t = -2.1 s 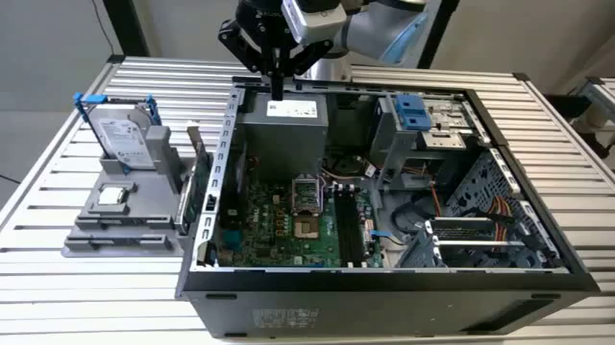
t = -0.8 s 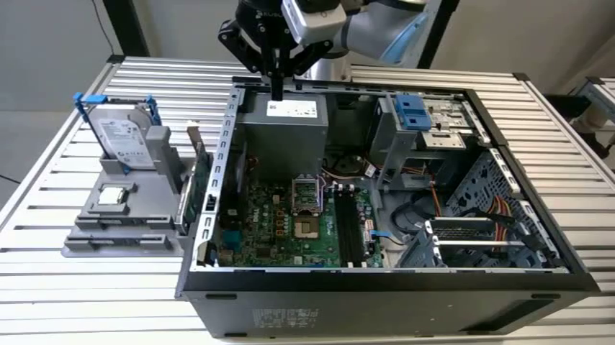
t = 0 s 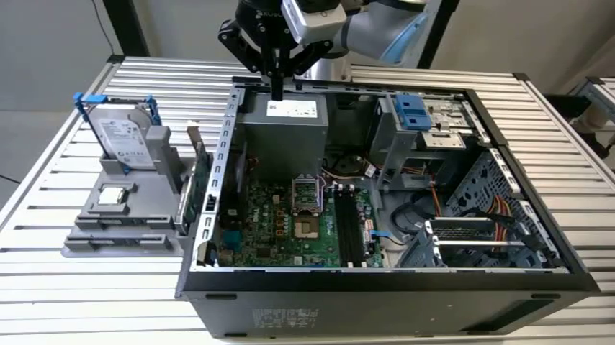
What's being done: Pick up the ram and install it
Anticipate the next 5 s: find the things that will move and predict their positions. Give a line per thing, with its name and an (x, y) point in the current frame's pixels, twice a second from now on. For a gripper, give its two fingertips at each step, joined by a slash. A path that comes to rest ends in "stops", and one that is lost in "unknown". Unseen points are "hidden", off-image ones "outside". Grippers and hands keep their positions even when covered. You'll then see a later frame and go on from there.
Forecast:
gripper: (279, 96)/(279, 96) (279, 96)/(279, 96) (278, 96)/(278, 96) (273, 96)/(273, 96) (270, 96)/(270, 96) (266, 96)/(266, 96) (262, 96)/(262, 96) (258, 96)/(258, 96) (255, 96)/(255, 96) (252, 95)/(252, 95) (248, 95)/(248, 95)

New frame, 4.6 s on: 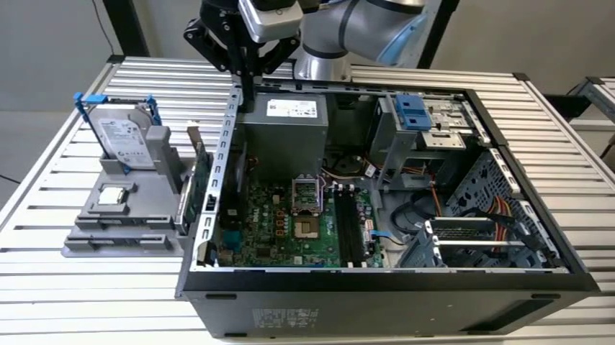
gripper: (251, 95)/(251, 95) (247, 95)/(247, 95) (243, 95)/(243, 95) (240, 95)/(240, 95) (237, 95)/(237, 95) (235, 95)/(235, 95) (232, 95)/(232, 95) (230, 95)/(230, 95) (227, 95)/(227, 95) (223, 95)/(223, 95) (219, 95)/(219, 95)

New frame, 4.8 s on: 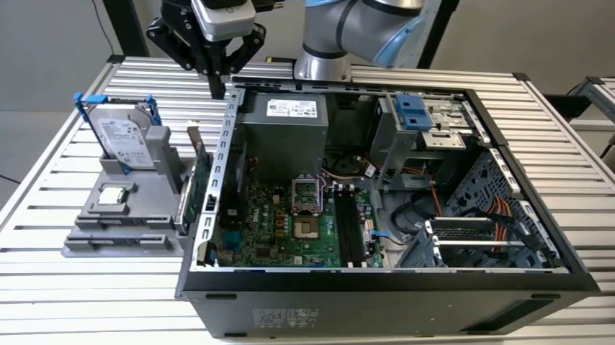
gripper: (220, 95)/(220, 95) (216, 94)/(216, 94) (210, 94)/(210, 94) (203, 94)/(203, 94) (197, 94)/(197, 94) (191, 94)/(191, 94) (185, 94)/(185, 94) (179, 93)/(179, 93) (172, 93)/(172, 93) (165, 93)/(165, 93) (159, 93)/(159, 93)

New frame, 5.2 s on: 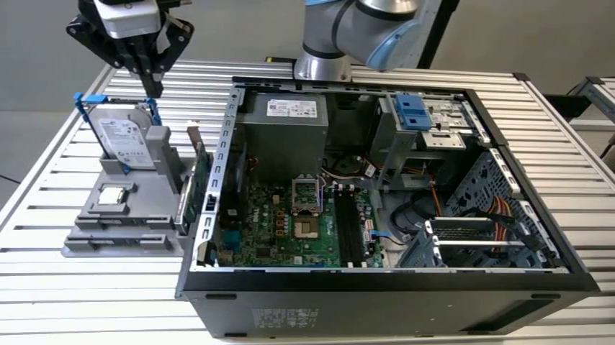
gripper: (157, 93)/(157, 93) (151, 93)/(151, 93) (145, 92)/(145, 92) (139, 92)/(139, 92) (133, 92)/(133, 92) (126, 92)/(126, 92) (119, 92)/(119, 92) (112, 92)/(112, 92) (105, 91)/(105, 91) (98, 91)/(98, 91) (95, 91)/(95, 91)

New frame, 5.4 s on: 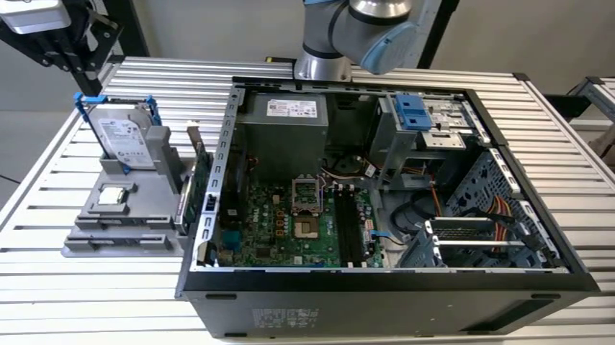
gripper: (95, 91)/(95, 91) (94, 92)/(94, 92) (93, 94)/(93, 94) (92, 96)/(92, 96) (90, 99)/(90, 99) (88, 102)/(88, 102) (86, 106)/(86, 106) (83, 109)/(83, 109) (81, 114)/(81, 114) (78, 118)/(78, 118) (75, 122)/(75, 122)

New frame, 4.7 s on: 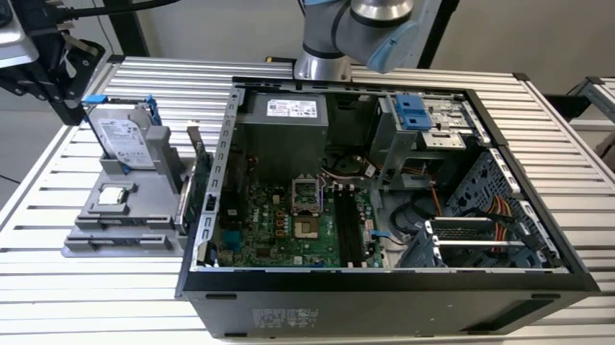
gripper: (77, 120)/(77, 120) (74, 124)/(74, 124) (72, 128)/(72, 128) (71, 129)/(71, 129) (70, 130)/(70, 130) stops

